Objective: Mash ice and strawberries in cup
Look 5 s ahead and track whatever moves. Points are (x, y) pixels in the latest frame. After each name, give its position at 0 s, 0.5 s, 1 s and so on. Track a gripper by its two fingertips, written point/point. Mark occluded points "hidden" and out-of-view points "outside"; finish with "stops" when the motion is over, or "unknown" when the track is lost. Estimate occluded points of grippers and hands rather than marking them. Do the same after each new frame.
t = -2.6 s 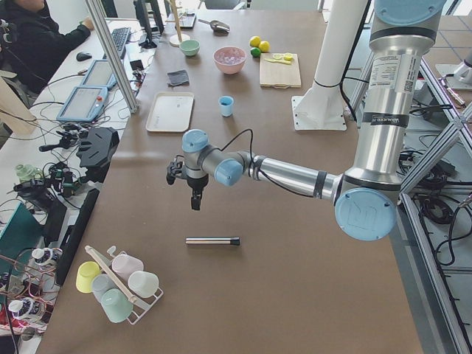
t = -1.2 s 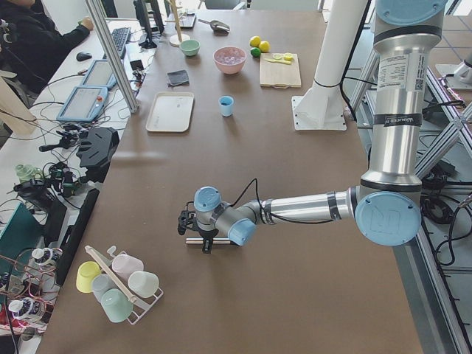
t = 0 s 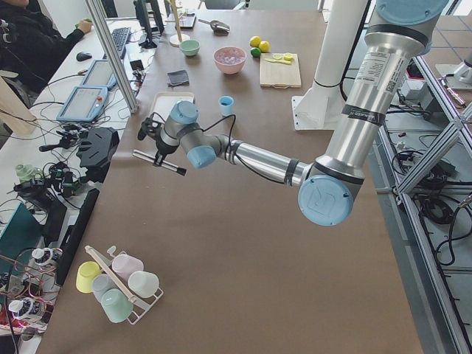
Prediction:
steel muddler with black tip: (159, 162) (176, 134) (193, 106) (210, 78) (214, 84) (218, 89) (219, 90) (218, 87) (217, 85) (206, 81) (195, 110)
robot's left gripper: (154, 159)/(157, 154) (166, 105)/(168, 101) (186, 82)/(187, 78) (206, 79)/(207, 76) (213, 84)/(214, 80) (217, 89)/(217, 85) (215, 85)/(216, 82) (213, 81)/(214, 78) (214, 89)/(215, 86) (206, 72)/(207, 67) (187, 116)/(188, 111)

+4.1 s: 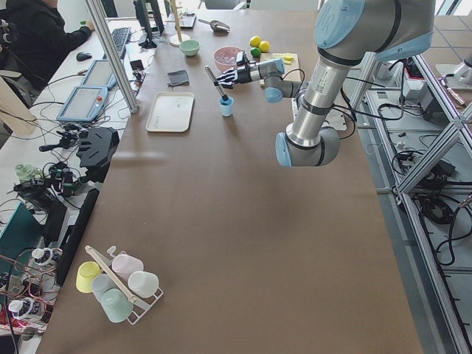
steel muddler with black tip: (217, 84) (203, 81) (193, 122) (191, 180) (202, 212) (210, 233) (211, 236) stops
robot's left gripper: (214, 86)/(215, 83) (202, 74)/(203, 69) (186, 130)/(186, 124) (190, 203)/(191, 196) (203, 230)/(204, 224) (209, 238)/(211, 230) (199, 240)/(203, 218) (188, 241)/(193, 215) (197, 243)/(201, 216) (187, 244)/(192, 217) (190, 247)/(194, 220)

